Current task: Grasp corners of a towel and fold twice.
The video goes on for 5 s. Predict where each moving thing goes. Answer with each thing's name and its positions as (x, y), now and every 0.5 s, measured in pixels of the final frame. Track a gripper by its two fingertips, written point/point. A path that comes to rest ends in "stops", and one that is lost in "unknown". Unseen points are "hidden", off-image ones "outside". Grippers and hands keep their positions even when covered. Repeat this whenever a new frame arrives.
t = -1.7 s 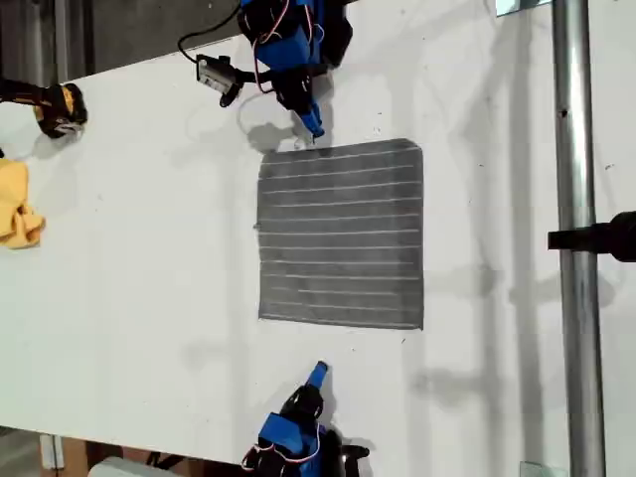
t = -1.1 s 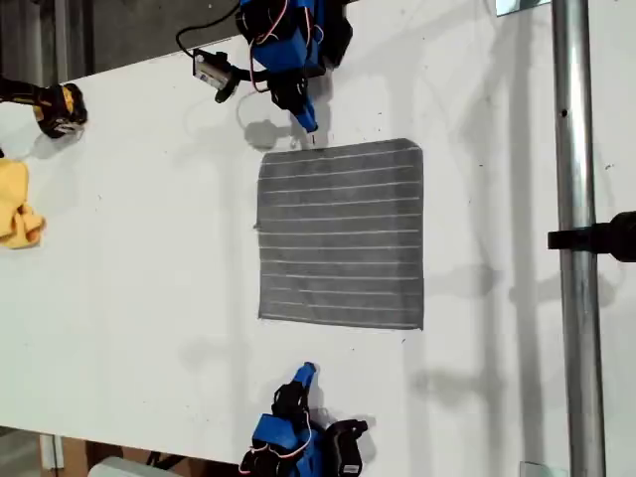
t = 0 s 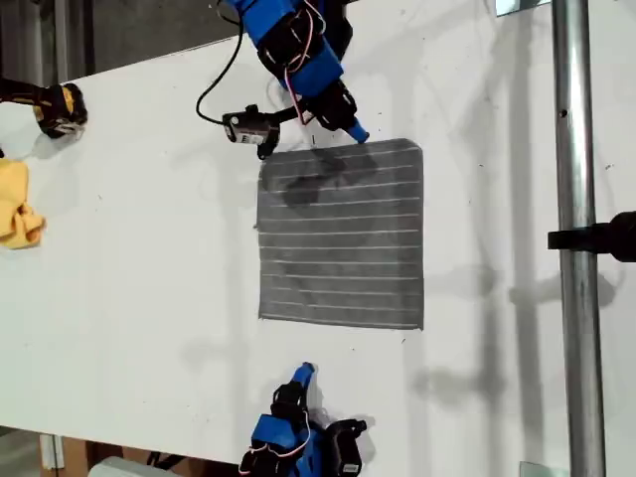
robot's left gripper: (308, 361)/(308, 362) (308, 361)/(308, 362) (308, 361)/(308, 362) (308, 361)/(308, 362) (316, 369)/(317, 370) (345, 341)/(345, 341) (389, 306)/(388, 307) (420, 310)/(413, 320) (411, 313)/(398, 330) (413, 303)/(403, 318) (412, 297)/(411, 299)
robot's right gripper: (361, 143)/(360, 143) (398, 146)/(393, 134) (400, 157)/(394, 142) (395, 147)/(394, 147) stops

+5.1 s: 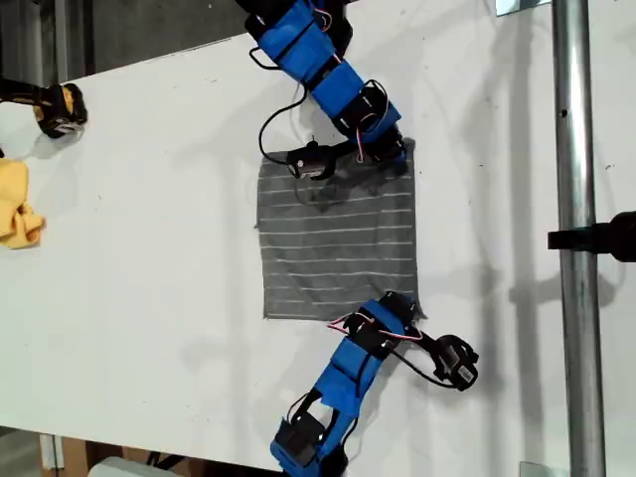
gray striped towel: (339, 234) (357, 235) (330, 235) (306, 233) (305, 233) (306, 233) stops
robot's left gripper: (411, 295)/(410, 296) (429, 310)/(428, 311) (371, 302)/(370, 303) (281, 295)/(281, 296) (317, 307)/(316, 308) (323, 312)/(322, 314) (317, 310)/(314, 318) (318, 319)/(311, 339) (307, 350)/(305, 361) (310, 364)/(311, 371) (315, 365)/(316, 371)
robot's right gripper: (395, 152)/(395, 151) (415, 145)/(414, 145) (359, 148)/(359, 147) (268, 151)/(267, 150) (307, 157)/(306, 156) (311, 161)/(311, 160) (306, 144)/(306, 143) (307, 142)/(301, 118) (291, 126)/(290, 110) (300, 120)/(301, 102) (301, 136)/(303, 117)

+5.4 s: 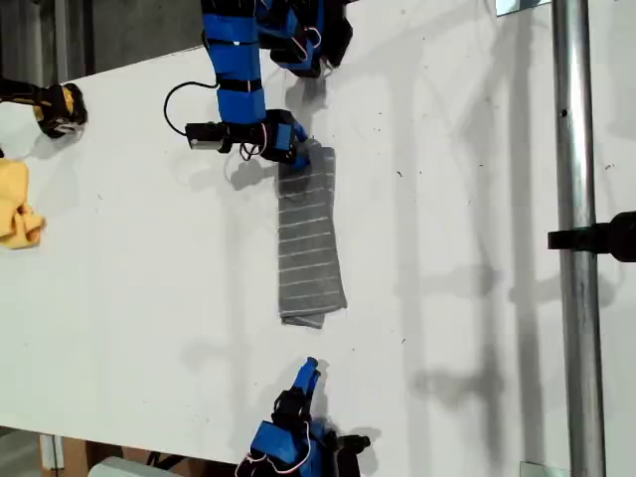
gray striped towel: (309, 234) (310, 250) (310, 251) (309, 235) (308, 218) (308, 218) (308, 218) (308, 228) (307, 240) stops
robot's right gripper: (302, 143)/(302, 125) (301, 172)/(301, 168) (300, 176)/(301, 176) (290, 137)/(290, 135) (305, 124)/(304, 97) (301, 116)/(304, 90) (312, 115)/(315, 89) (303, 146)/(307, 121) (306, 169)/(311, 145) (312, 149)/(317, 118) (313, 138)/(321, 107)

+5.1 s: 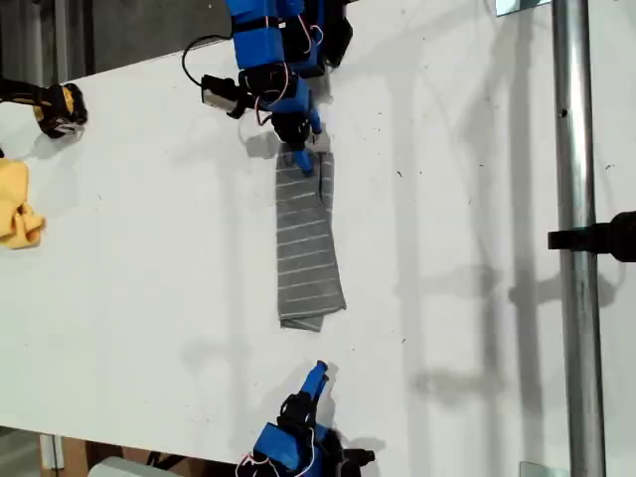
gray striped towel: (307, 240) (307, 248) (308, 256) (310, 254) (313, 246) stops
robot's right gripper: (313, 140)/(321, 109) (314, 152)/(319, 121) (315, 182)/(318, 159) (317, 179)/(317, 178) (305, 141)/(305, 140) (298, 235)/(298, 235) (304, 257)/(304, 243) (281, 223)/(281, 207) (263, 176)/(264, 173) (290, 140)/(290, 140) (309, 130)/(311, 122)

